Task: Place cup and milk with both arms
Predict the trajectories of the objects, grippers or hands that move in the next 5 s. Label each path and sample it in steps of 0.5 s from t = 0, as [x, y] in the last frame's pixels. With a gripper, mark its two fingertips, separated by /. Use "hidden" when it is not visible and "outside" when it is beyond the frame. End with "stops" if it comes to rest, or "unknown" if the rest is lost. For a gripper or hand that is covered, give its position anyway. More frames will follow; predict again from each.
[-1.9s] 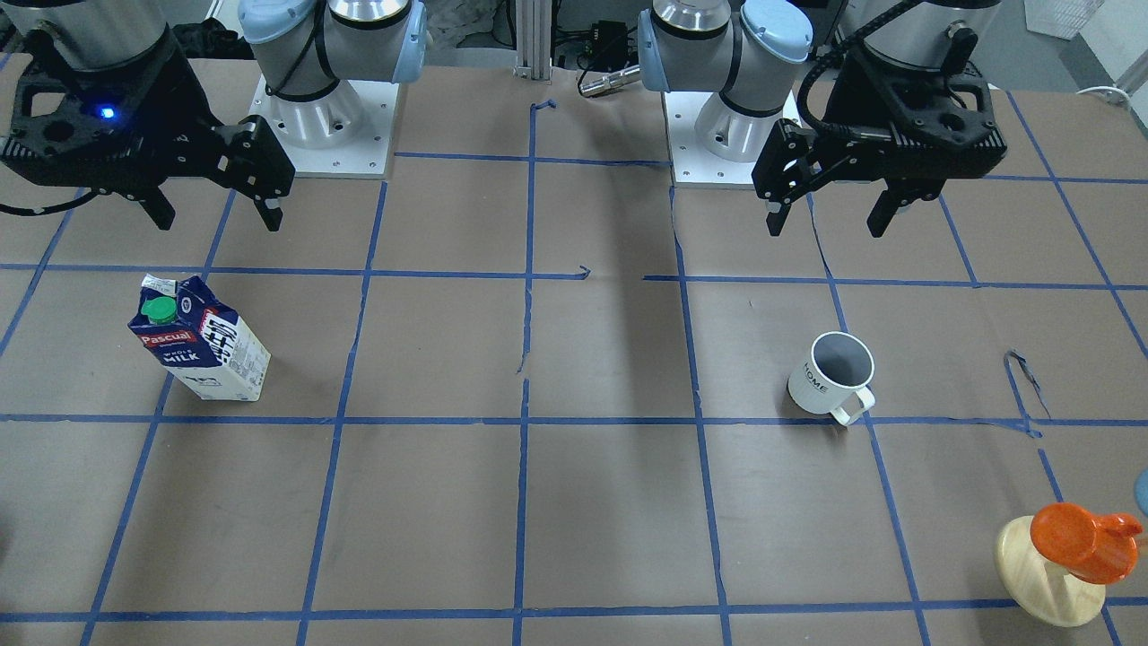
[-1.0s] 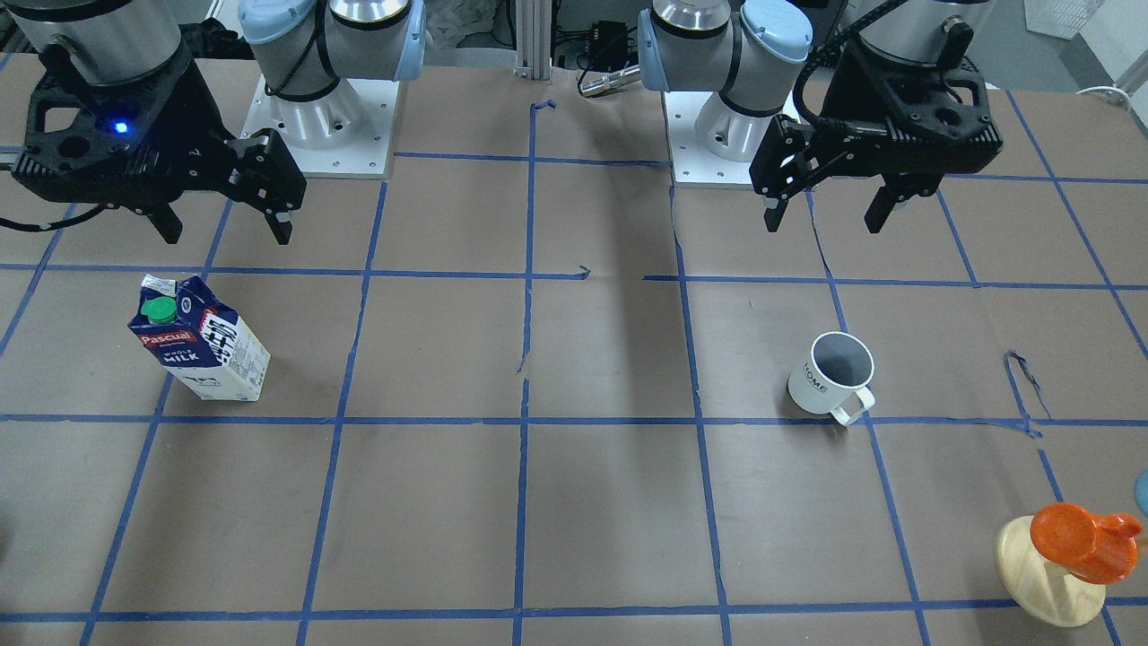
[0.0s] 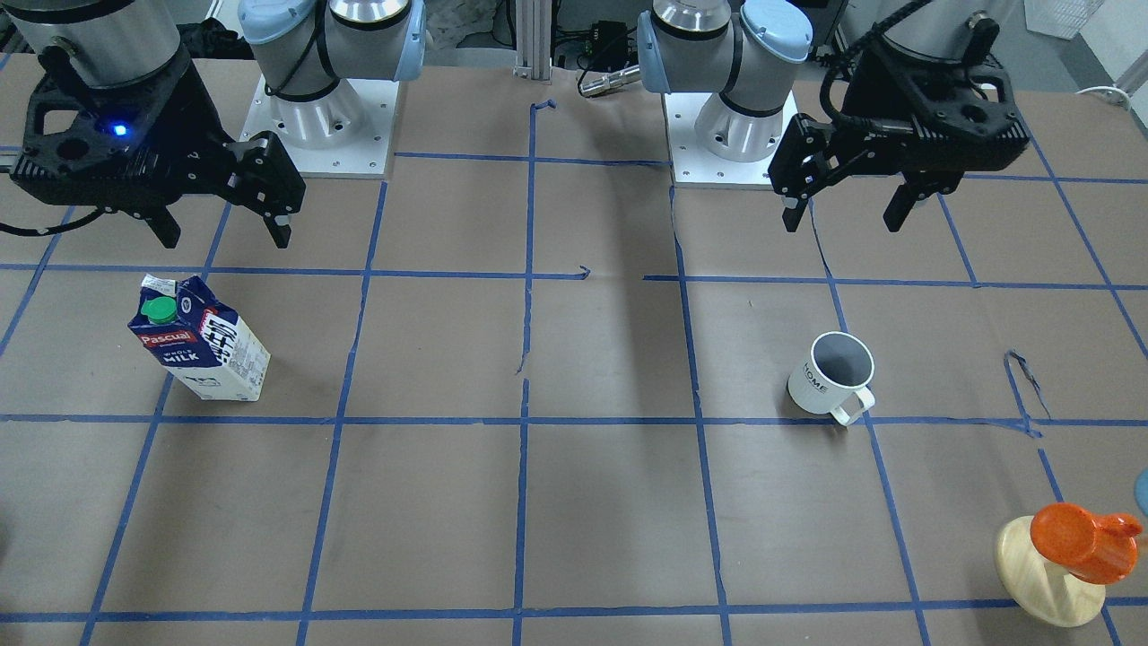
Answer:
white mug: [832, 377] [832, 377] [832, 377] [832, 377] [832, 377] [821, 376] [805, 376] [789, 375] [702, 369] [597, 362] [532, 351]
robot's left gripper: [888, 229]/[797, 230] [928, 255]/[845, 259] [946, 281]/[868, 283] [940, 334]/[873, 336] [912, 354]/[851, 355] [875, 368]/[838, 365] [852, 369]/[846, 368] [835, 366]/[832, 366] [702, 365]/[699, 365] [574, 334]/[571, 334] [550, 331]/[544, 332]

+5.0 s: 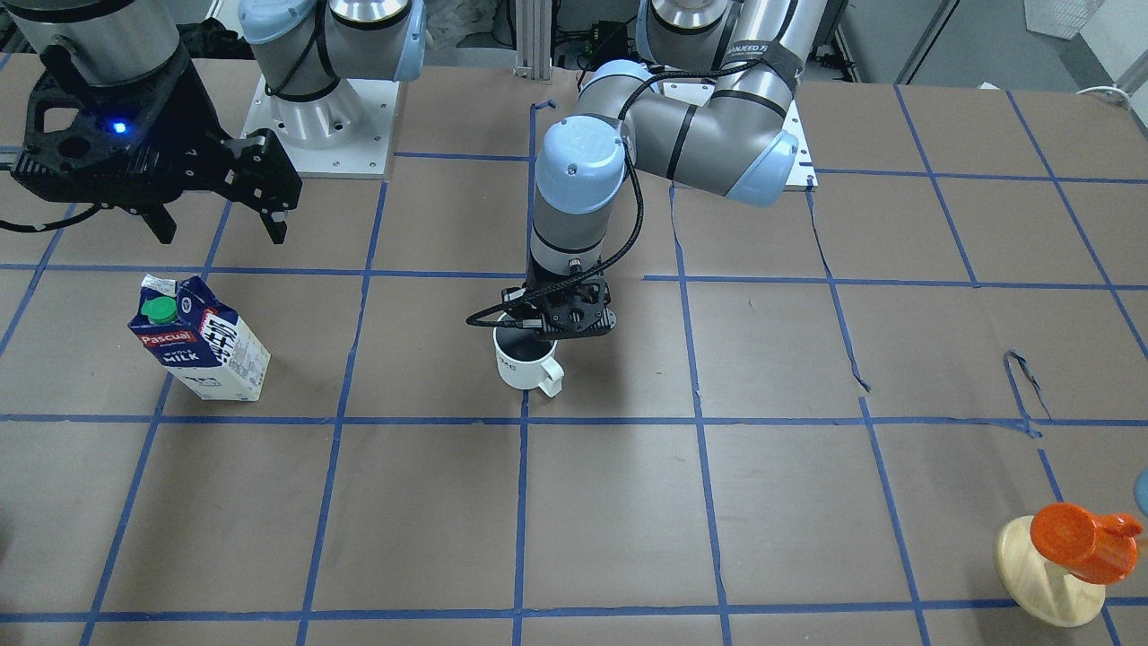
blue and white milk carton: [201, 341] [201, 341] [201, 341] [201, 341] [201, 341] [201, 341] [201, 341] [200, 340] [199, 338] [198, 336] [260, 333]
robot's left gripper: [552, 331]/[541, 332] [627, 339]/[559, 343] [807, 326]/[725, 321] [892, 234]/[799, 231] stops
robot's right gripper: [274, 233]/[171, 231] [274, 233]/[172, 231] [274, 233]/[172, 231] [274, 233]/[172, 231] [274, 233]/[172, 231] [278, 242]/[182, 242] [174, 271]/[86, 268] [191, 313]/[114, 309] [205, 309]/[133, 305] [198, 290]/[164, 289] [221, 298]/[189, 298]

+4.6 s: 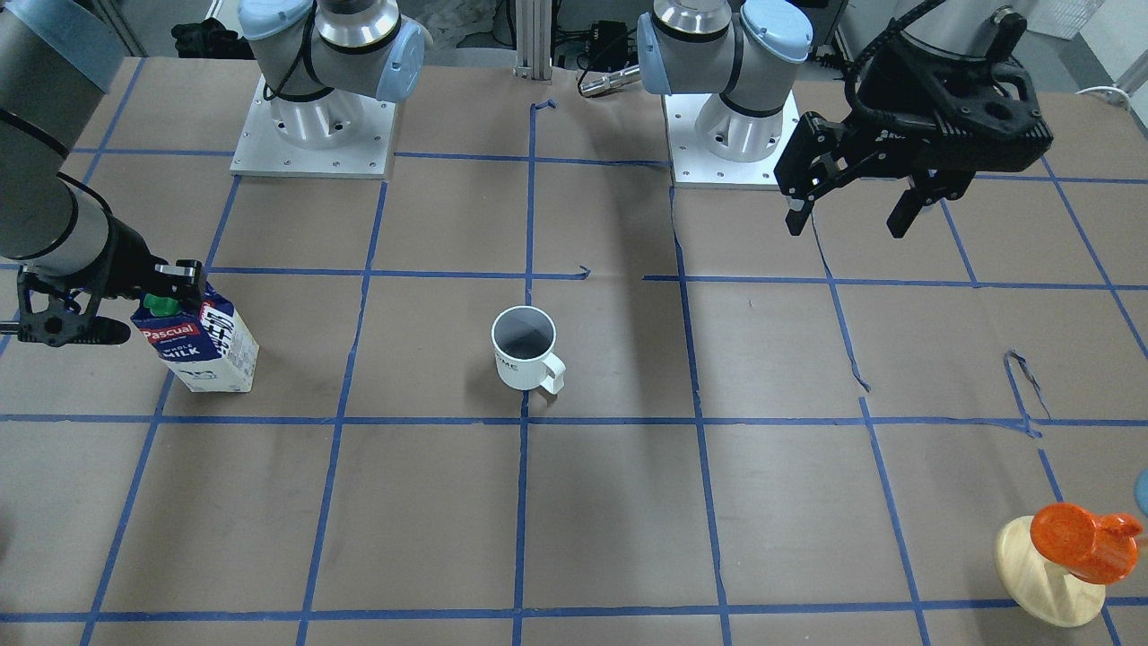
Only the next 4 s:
blue and white milk carton: [197, 336] [279, 332] [360, 329] [433, 327] [439, 326] stops
robot's right gripper: [197, 289]/[165, 288] [254, 299]/[222, 300] [394, 283]/[363, 284] [445, 278]/[417, 278] [454, 279]/[419, 278] [454, 279]/[378, 276] [415, 234]/[323, 227] [347, 235]/[246, 222] [317, 231]/[213, 217]

